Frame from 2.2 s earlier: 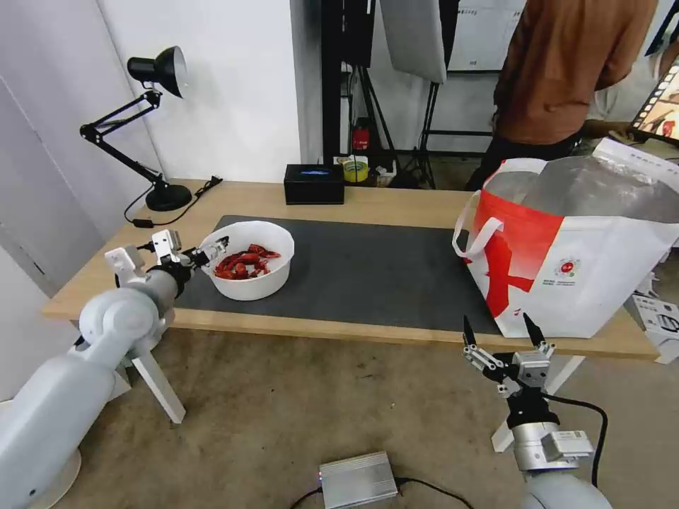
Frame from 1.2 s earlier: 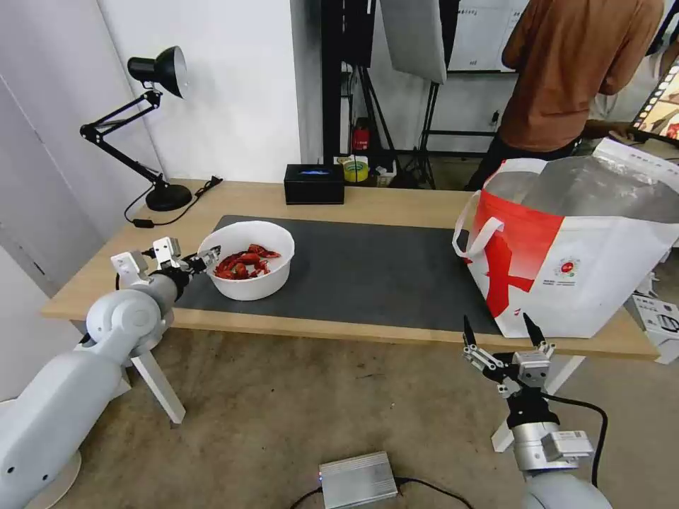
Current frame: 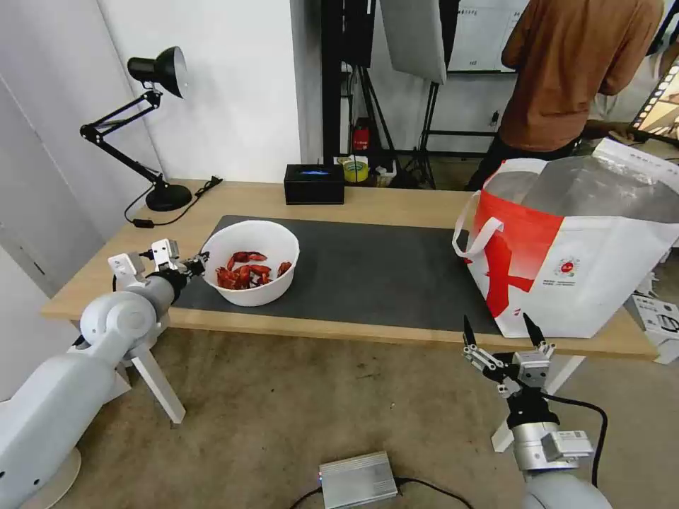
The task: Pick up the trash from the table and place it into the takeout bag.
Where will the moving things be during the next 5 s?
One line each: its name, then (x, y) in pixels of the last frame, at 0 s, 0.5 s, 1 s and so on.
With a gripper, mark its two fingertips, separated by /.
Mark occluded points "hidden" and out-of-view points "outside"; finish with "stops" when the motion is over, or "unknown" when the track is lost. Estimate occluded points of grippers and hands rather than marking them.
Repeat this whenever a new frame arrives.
white bowl of crayfish shells: (250, 263) (263, 259) (276, 252) (301, 229) (353, 198) (392, 157) (441, 138) (501, 127) (531, 123) (564, 136) (564, 141)
robot's left gripper: (207, 253)/(207, 253) (219, 244)/(219, 244) (235, 230)/(235, 230) (256, 206)/(256, 205) (311, 176)/(311, 176) (347, 128)/(347, 128) (391, 93)/(391, 93) (458, 93)/(458, 93) (483, 75)/(483, 75) (516, 93)/(516, 93) (516, 95)/(516, 95)

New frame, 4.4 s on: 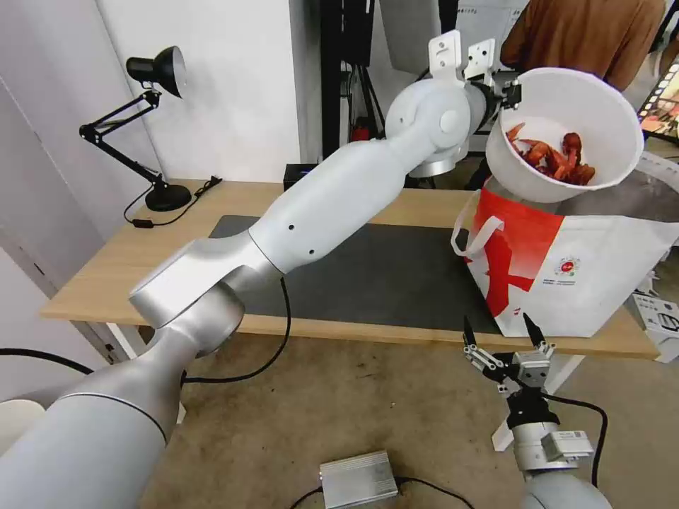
white bowl of crayfish shells: (564, 135) (563, 139) (561, 150) (548, 163) (542, 173) (542, 172) (542, 180) (544, 199) (550, 241) stops
robot's left gripper: (516, 90)/(516, 90) (514, 95)/(514, 95) (522, 106)/(522, 106) (514, 113)/(528, 111) (499, 118)/(548, 113) (489, 109)/(541, 101) (459, 114)/(504, 115) (480, 128)/(527, 130) (480, 121)/(527, 121) (440, 135)/(482, 136) (408, 155)/(443, 166)

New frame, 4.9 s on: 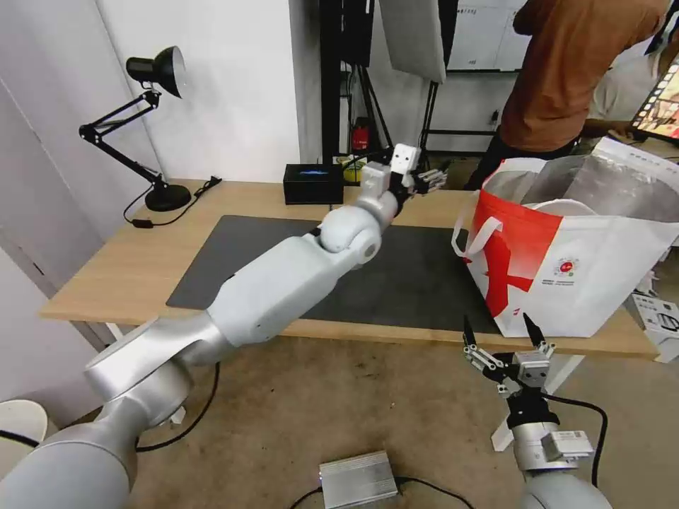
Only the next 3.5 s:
robot's left gripper: (414, 152)/(451, 162) (364, 169)/(397, 185) (320, 200)/(353, 213) (270, 228)/(304, 240) (229, 259)/(268, 267) (212, 288)/(253, 295) (220, 293)/(265, 305) (222, 297)/(271, 311)

